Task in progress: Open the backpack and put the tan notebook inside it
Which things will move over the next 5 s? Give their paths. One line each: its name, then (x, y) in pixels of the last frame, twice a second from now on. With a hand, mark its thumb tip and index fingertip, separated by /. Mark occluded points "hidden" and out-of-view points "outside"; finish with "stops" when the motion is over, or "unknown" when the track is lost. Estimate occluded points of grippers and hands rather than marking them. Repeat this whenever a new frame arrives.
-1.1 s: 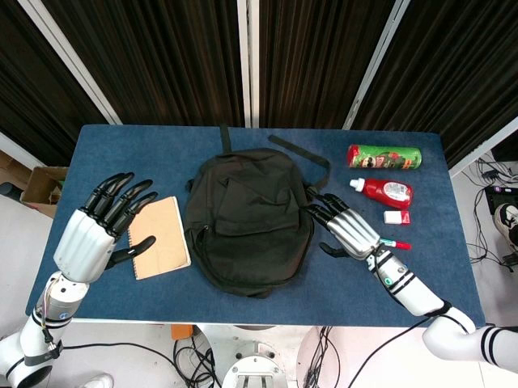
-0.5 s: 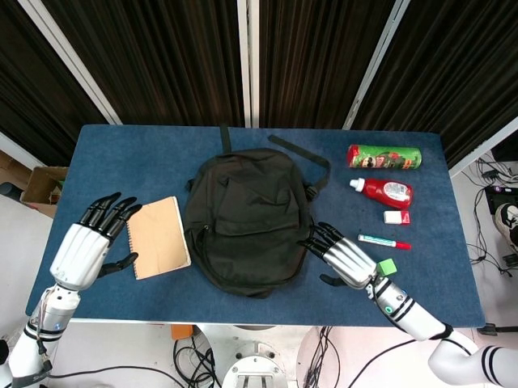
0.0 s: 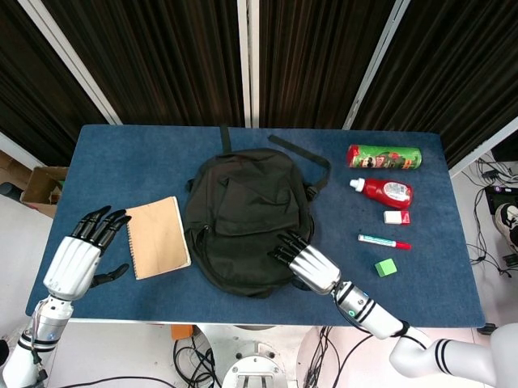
tan spiral notebook: (158, 238) (158, 238) (158, 238) (158, 238) (158, 238) (164, 234) (172, 227) (176, 221) (171, 221) (160, 224) (178, 236)
left robot hand: (128, 265)/(130, 217) (124, 268)/(128, 221) (121, 271)/(127, 226) (122, 269)/(132, 228) (125, 262)/(138, 223) (142, 262)/(155, 221) (155, 256)/(167, 217) (160, 249)/(169, 224) (158, 246)/(159, 233) (146, 249)/(144, 239) (160, 263)/(161, 254)
right robot hand: (292, 282)/(270, 254) (284, 269)/(270, 246) (287, 244)/(278, 221) (296, 222)/(290, 198) (295, 221)/(290, 196) (295, 221)/(290, 196) (295, 221)/(290, 196) (297, 220)/(292, 196) (296, 220)/(291, 196) (286, 209)/(285, 185) (275, 199)/(276, 175)

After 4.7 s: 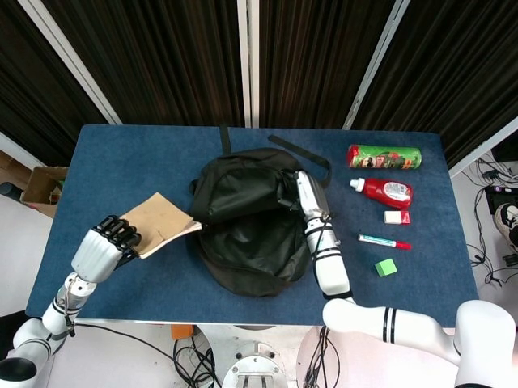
tan spiral notebook: (157, 226) (193, 242) (216, 250) (238, 248) (250, 266) (251, 241) (254, 227) (249, 214) (247, 214) (246, 216) hidden
left robot hand: (140, 251)/(138, 242) (173, 271)/(177, 263) (199, 280)/(204, 276) (224, 280)/(231, 275) (239, 291)/(245, 290) (252, 265)/(259, 260) (256, 244)/(262, 238) (247, 229)/(251, 221) (233, 231)/(242, 213) (184, 235)/(191, 208) (111, 236)/(108, 204)
right robot hand: (281, 202)/(282, 179) (271, 196)/(273, 172) (257, 192)/(259, 169) (257, 192)/(258, 169) (259, 192)/(260, 168) (255, 198)/(256, 174) (250, 203)/(250, 179) (252, 207)/(250, 181) (257, 205)/(258, 180) (265, 227)/(259, 188) (301, 257)/(293, 203)

